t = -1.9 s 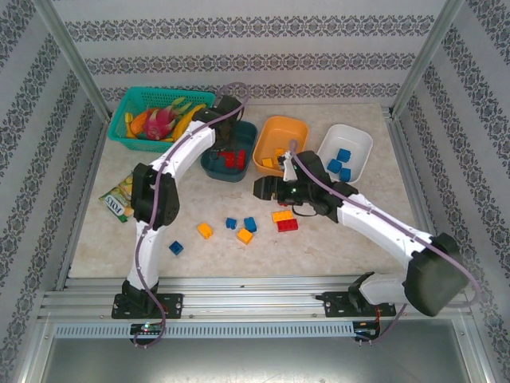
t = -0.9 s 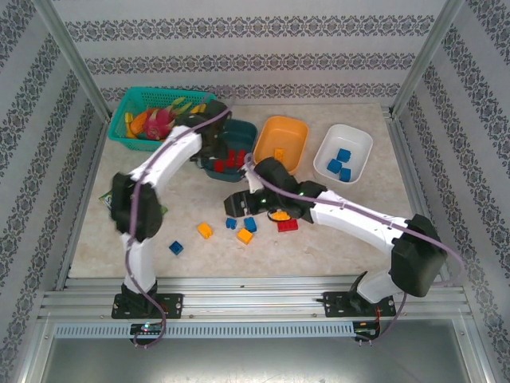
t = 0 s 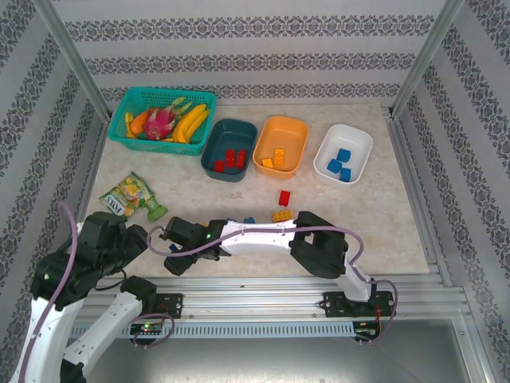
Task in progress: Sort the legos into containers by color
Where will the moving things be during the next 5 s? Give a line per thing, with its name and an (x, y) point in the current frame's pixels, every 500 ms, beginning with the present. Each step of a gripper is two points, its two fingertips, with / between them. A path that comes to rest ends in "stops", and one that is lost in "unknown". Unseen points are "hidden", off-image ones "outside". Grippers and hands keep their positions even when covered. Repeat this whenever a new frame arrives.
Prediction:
blue square lego brick: (175, 248) hidden hidden hidden hidden (324, 168) stops
robot's left gripper: (125, 251)/(144, 236) (113, 259)/(131, 243) (115, 260)/(134, 244) (155, 232)/(172, 219) (221, 180)/(239, 171) (269, 171)/(288, 165) (282, 164)/(300, 159) (269, 166)/(288, 161) (203, 214)/(221, 203) (198, 234)/(215, 222) (202, 231)/(212, 226)
robot's right gripper: (173, 263)/(188, 247) (173, 258)/(186, 244) (179, 249)/(186, 243) (196, 204)/(204, 200) (287, 157)/(295, 158) (326, 168)/(334, 172) (321, 165)/(330, 170) (322, 155)/(335, 161) (265, 208)/(281, 204) (247, 232)/(261, 225) (247, 230)/(261, 224)

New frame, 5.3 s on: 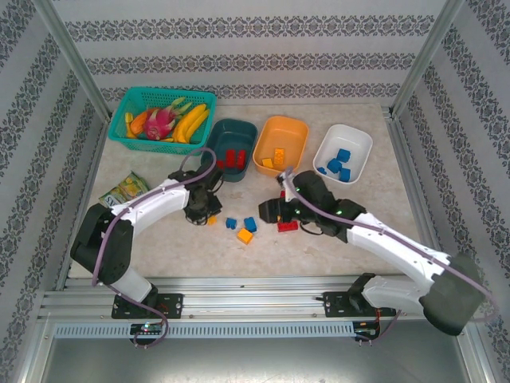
orange lego brick: (211, 219) (245, 167) (274, 161) (287, 162) (287, 162) (287, 162) (287, 162) (287, 162) (287, 162) hidden (287, 162)
robot's left gripper: (206, 219)/(214, 214) (240, 165)/(247, 162) (273, 153)/(280, 151) (284, 160)/(294, 158) (281, 147)/(297, 143) (225, 170)/(244, 163) (162, 238)/(177, 225) (155, 246)/(169, 232) (170, 237)/(184, 225) (233, 185)/(248, 178) (268, 167)/(283, 160)
robot's right gripper: (260, 209)/(275, 206) (301, 162)/(318, 167) (307, 160)/(323, 168) (308, 161)/(323, 170) (305, 169)/(321, 176) (267, 205)/(284, 201) (228, 222)/(243, 209) (229, 227)/(238, 217) (232, 221)/(237, 217) (309, 159)/(315, 159) (331, 149)/(336, 151)

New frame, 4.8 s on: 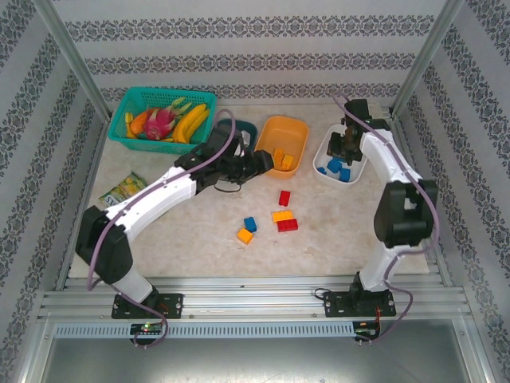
small blue lego brick: hidden (331, 148) (329, 152) (326, 156) (326, 156) (326, 156) (326, 156) hidden hidden hidden (326, 156)
small red lego brick: (284, 198) (284, 198) (284, 198) (284, 198) (284, 198) (282, 197) (257, 174) hidden hidden (219, 156) (218, 155)
robot's left gripper: (258, 173)/(273, 166) (278, 159)/(292, 152) (278, 167)/(293, 162) (274, 195)/(293, 194) (274, 197)/(292, 199) (278, 197)/(287, 199) (266, 169)/(275, 171) (225, 139)/(233, 139) (217, 144)/(225, 145) (212, 149)/(225, 151) (211, 143)/(229, 144)
robot's right gripper: (332, 154)/(338, 155) (330, 146)/(335, 148) (328, 143)/(339, 148) (316, 172)/(332, 178) (312, 222)/(329, 230) (310, 225)/(326, 232) (288, 206)/(303, 208) (260, 171)/(275, 174) (256, 165)/(270, 169) (257, 171)/(271, 176) (261, 199)/(278, 200)

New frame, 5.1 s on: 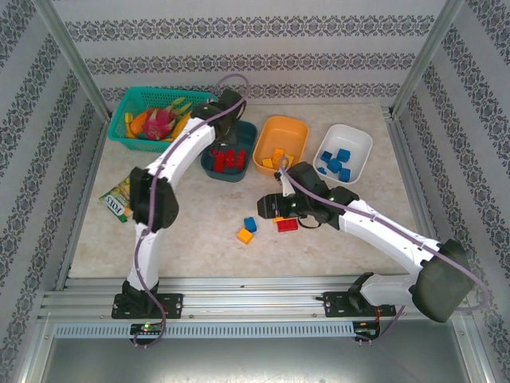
orange square lego brick: (245, 235) hidden hidden hidden hidden hidden hidden hidden (269, 150) stops
robot's left gripper: (208, 141)/(228, 140) (189, 199)/(211, 195) (176, 223)/(197, 218) (176, 224)/(197, 218) (197, 205)/(216, 198) (231, 174)/(249, 166) (244, 149)/(261, 140) (242, 152)/(259, 143) (224, 173)/(242, 165) (253, 213)/(274, 210) (275, 226)/(301, 224)
robot's right gripper: (260, 208)/(277, 207) (248, 248)/(265, 239) (239, 244)/(255, 234) (241, 240)/(248, 235) (250, 197)/(258, 195) (269, 146)/(277, 148) (265, 143)/(273, 146) (265, 136)/(277, 140) (274, 160)/(288, 163) (301, 223)/(320, 226) (320, 243)/(345, 248)

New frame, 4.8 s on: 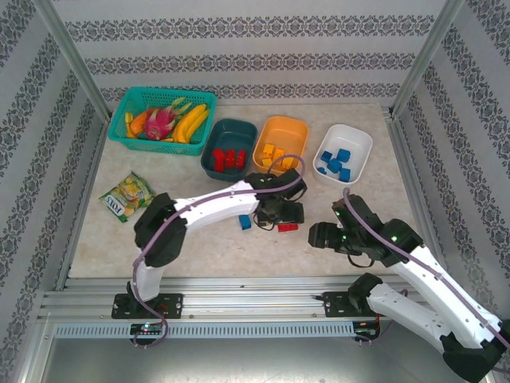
long red lego brick: (287, 225) (287, 225) (287, 225) hidden hidden hidden (237, 144) stops
robot's left gripper: (272, 222)/(296, 221) (274, 228)/(300, 225) (280, 228)/(297, 227) (268, 190)/(286, 185) (232, 145)/(248, 140) (228, 142)/(243, 139) (227, 142)/(246, 138) (215, 116)/(238, 109) (184, 208)/(206, 200) (179, 240)/(197, 231) (180, 241)/(197, 232)
robot's right gripper: (313, 237)/(336, 241) (323, 249)/(349, 253) (323, 251)/(348, 255) (303, 228)/(324, 230) (265, 179)/(284, 184) (258, 158)/(276, 166) (261, 157)/(278, 166) (269, 162)/(289, 168) (246, 207)/(267, 204) (233, 221)/(252, 215) (238, 224)/(252, 219)

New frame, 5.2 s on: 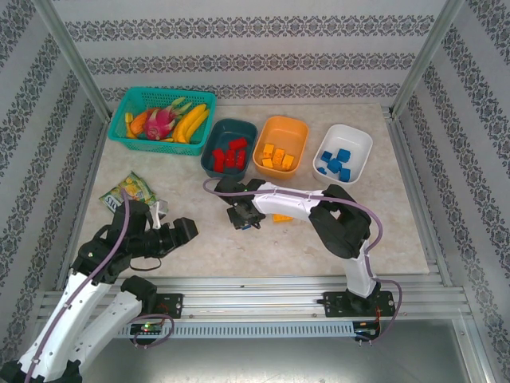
blue rectangular lego brick: (245, 221) hidden hidden (343, 137) (341, 142) stops
robot's left gripper: (182, 240)/(199, 231) (199, 210)/(214, 199) (259, 168)/(275, 159) (295, 144)/(311, 136) (294, 145)/(311, 138) (262, 163)/(280, 158) (219, 210)/(238, 206) (211, 219)/(230, 215) (209, 219)/(229, 214) (210, 219)/(229, 214) (223, 188)/(242, 182)
robot's right gripper: (241, 222)/(249, 220) (269, 186)/(278, 185) (332, 149)/(340, 152) (342, 133)/(348, 137) (339, 136)/(350, 143) (333, 119)/(348, 126) (283, 200)/(311, 202) (273, 220)/(300, 219) (273, 217)/(294, 215) (274, 216)/(291, 215) (271, 165)/(289, 167)

